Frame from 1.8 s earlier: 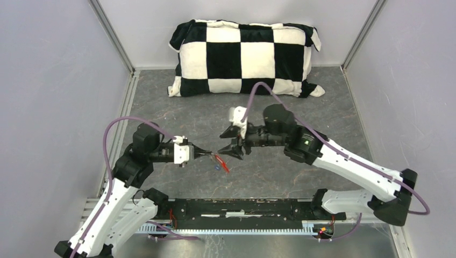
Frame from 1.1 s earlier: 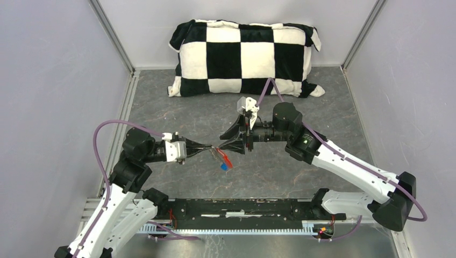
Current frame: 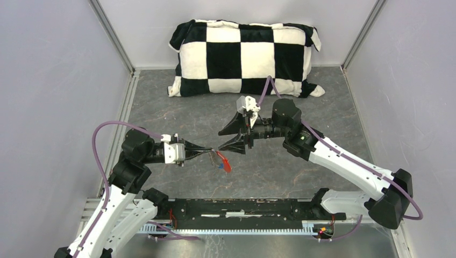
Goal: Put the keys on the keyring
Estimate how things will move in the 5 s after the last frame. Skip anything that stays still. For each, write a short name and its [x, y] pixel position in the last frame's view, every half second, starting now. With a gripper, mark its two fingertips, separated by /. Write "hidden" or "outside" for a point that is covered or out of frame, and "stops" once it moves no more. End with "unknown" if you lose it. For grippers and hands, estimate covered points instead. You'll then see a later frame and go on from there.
key with blue tag: [220, 165] hidden [208, 180] [209, 183] [213, 175] [224, 165] [227, 168] [234, 166] hidden hidden [214, 184]
robot's right gripper: [218, 148]/[218, 134] [214, 152]/[213, 144] [214, 147]/[214, 147] [211, 150]/[211, 150] [210, 153]/[210, 153] [211, 154]/[211, 154] [222, 148]/[223, 138] [220, 150]/[220, 137] [216, 151]/[215, 142] [213, 151]/[212, 148] [212, 148]/[212, 148]

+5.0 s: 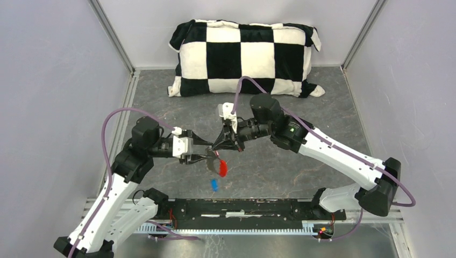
key with blue tag: [214, 184] [228, 183] hidden [202, 164] [202, 160] [208, 165] hidden hidden [221, 180] [218, 177] [218, 172]
robot's left gripper: [214, 145]/[214, 156] [211, 151]/[210, 159] [211, 152]/[210, 155] [211, 154]/[210, 158] [210, 156]/[210, 156] [213, 147]/[213, 147] stops
robot's right gripper: [212, 148]/[212, 148] [213, 152]/[213, 152] [211, 154]/[211, 154] [210, 156]/[210, 156] [210, 156]/[210, 156] [223, 150]/[224, 140] [220, 145]/[221, 135] [219, 147]/[220, 137] [221, 149]/[220, 139] [218, 148]/[218, 143] [217, 146]/[217, 146]

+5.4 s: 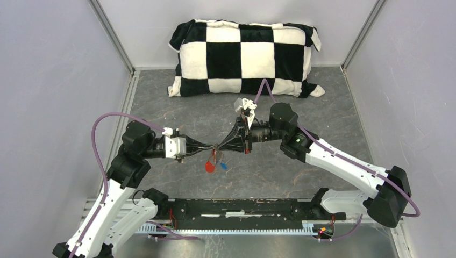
metal keyring holder with red handle: [213, 160] [211, 161] [211, 159] [210, 159] [209, 159] [210, 161] [208, 159] [217, 163] [218, 169] [219, 162] [220, 156]
key with red tag: [214, 153] [213, 154] [214, 154] [213, 154] [213, 154] [212, 154] [211, 155] [216, 158] [216, 162] [218, 154] [221, 145]
robot's left gripper: [213, 146]/[213, 146] [213, 146]/[213, 146] [213, 146]/[213, 146] [213, 146]/[213, 146] [213, 146]/[213, 146] [213, 145]/[213, 145] [214, 148]/[214, 148] [214, 151]/[214, 156] [213, 156]/[212, 158] [212, 157]/[212, 157] [216, 144]/[216, 144]
robot's right gripper: [218, 147]/[218, 147] [219, 149]/[219, 143] [218, 145]/[218, 138] [215, 147]/[215, 141] [216, 151]/[215, 140] [215, 149]/[214, 143] [215, 150]/[215, 150] [215, 151]/[215, 151] [213, 155]/[213, 155] [212, 156]/[212, 156] [227, 149]/[229, 132]

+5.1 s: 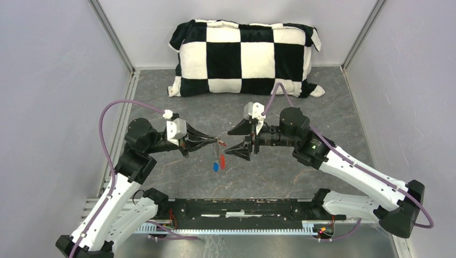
metal keyring holder with red handle: [220, 155] [212, 156] [218, 151] [222, 141] [217, 137] [216, 138] [216, 135] [219, 134] hidden hidden hidden
key with blue tag: [215, 166] [211, 158] [228, 143] [223, 140] [207, 148] [210, 153] [215, 151] [225, 149] hidden hidden [274, 145]
key with red tag: [222, 143] [219, 145] [222, 143] [222, 134] [220, 129] [220, 128] [219, 129] hidden hidden hidden hidden
robot's left gripper: [217, 139]/[217, 139] [217, 137]/[217, 137] [217, 135]/[217, 135] [216, 125]/[216, 125] [214, 121]/[214, 121] [213, 122]/[213, 122] [213, 122]/[213, 122] [206, 110]/[219, 128] [188, 99]/[206, 107] [174, 100]/[193, 104] [170, 102]/[188, 105]
robot's right gripper: [225, 150]/[227, 133] [220, 143]/[220, 140] [221, 153]/[224, 132] [220, 148]/[228, 127] [212, 145]/[225, 127] [214, 139]/[230, 125] [210, 136]/[217, 126] [220, 133]/[220, 133] [261, 135]/[261, 135] [252, 139]/[252, 139] [237, 156]/[247, 140]

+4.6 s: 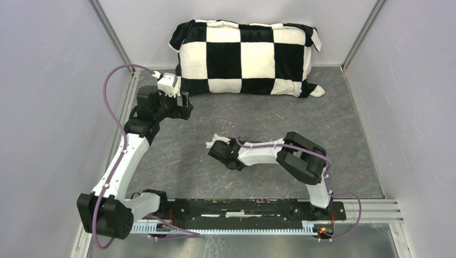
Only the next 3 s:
robot's left gripper: [173, 102]/[191, 106] [170, 102]/[189, 105] [177, 114]/[193, 118] [180, 124]/[195, 128] [170, 130]/[187, 133] [166, 122]/[184, 125] [162, 120]/[180, 120]
robot's right gripper: [249, 144]/[250, 142] [237, 161]/[248, 145] [268, 127]/[287, 121] [312, 135]/[333, 137] [313, 133]/[333, 136] [308, 127]/[328, 127] [307, 126]/[328, 127]

